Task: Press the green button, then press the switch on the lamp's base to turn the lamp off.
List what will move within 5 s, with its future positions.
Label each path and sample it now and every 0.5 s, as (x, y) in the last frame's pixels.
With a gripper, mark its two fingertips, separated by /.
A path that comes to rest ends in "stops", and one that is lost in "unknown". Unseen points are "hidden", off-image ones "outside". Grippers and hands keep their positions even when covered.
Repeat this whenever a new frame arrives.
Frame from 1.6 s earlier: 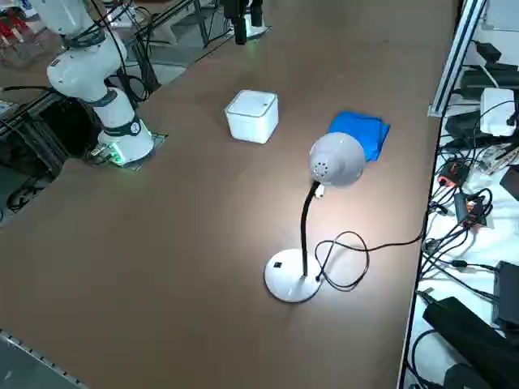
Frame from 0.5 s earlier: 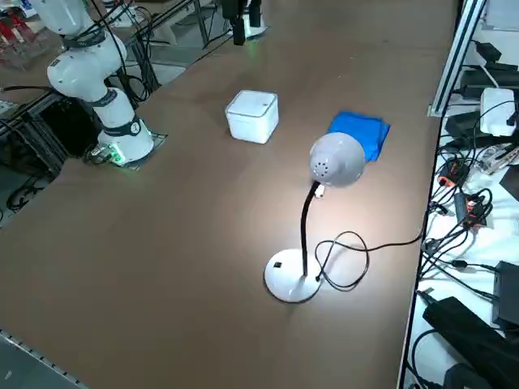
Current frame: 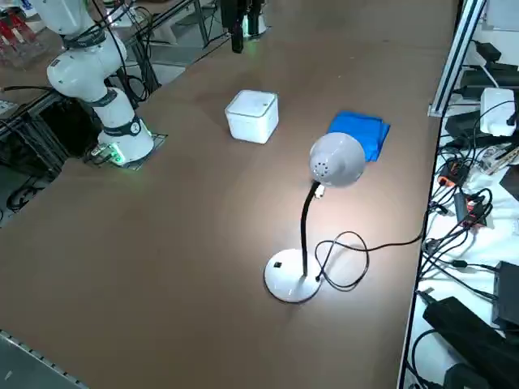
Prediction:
gripper: (237, 52)/(254, 35) (241, 54)/(245, 51) (244, 59)/(244, 59) (283, 108)/(283, 107) (322, 146)/(323, 146) (330, 169)/(330, 169) (324, 175)/(324, 175) (323, 176)/(323, 176) (324, 175)/(324, 175) stops

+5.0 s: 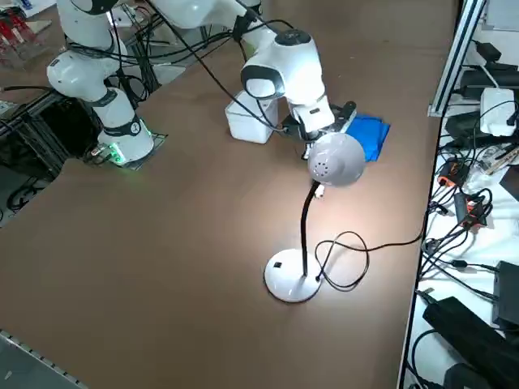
gripper: (325, 172)/(325, 172) (325, 174)/(325, 174) (324, 174)/(324, 174) (323, 174)/(323, 173) (322, 171)/(322, 171) (315, 151)/(316, 151) (275, 161)/(275, 161) (245, 185)/(245, 184) (235, 224)/(236, 224) (248, 250)/(248, 250) (265, 257)/(265, 257)

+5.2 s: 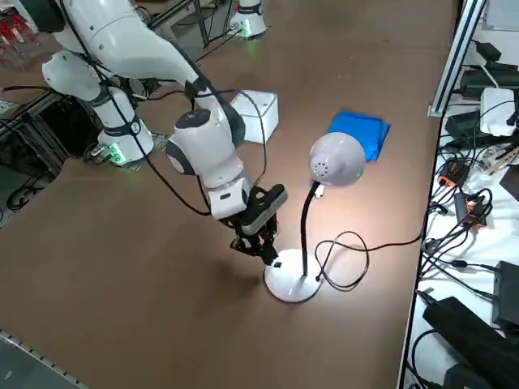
gripper: (271, 262)/(272, 261) (276, 265)/(276, 265) (285, 257)/(285, 257) (283, 258)/(284, 258) (280, 261)/(281, 261) (280, 261)/(280, 261) (278, 262)/(278, 261) (275, 264)/(275, 263) (275, 263)/(275, 263) (274, 262)/(274, 262) (264, 247)/(264, 247)

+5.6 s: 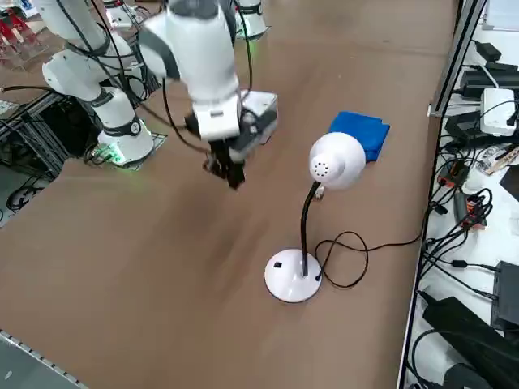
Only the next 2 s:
gripper: (236, 184)/(237, 183) (224, 116)/(235, 105) (226, 64)/(245, 43) (243, 56)/(256, 38) (249, 52)/(262, 34)

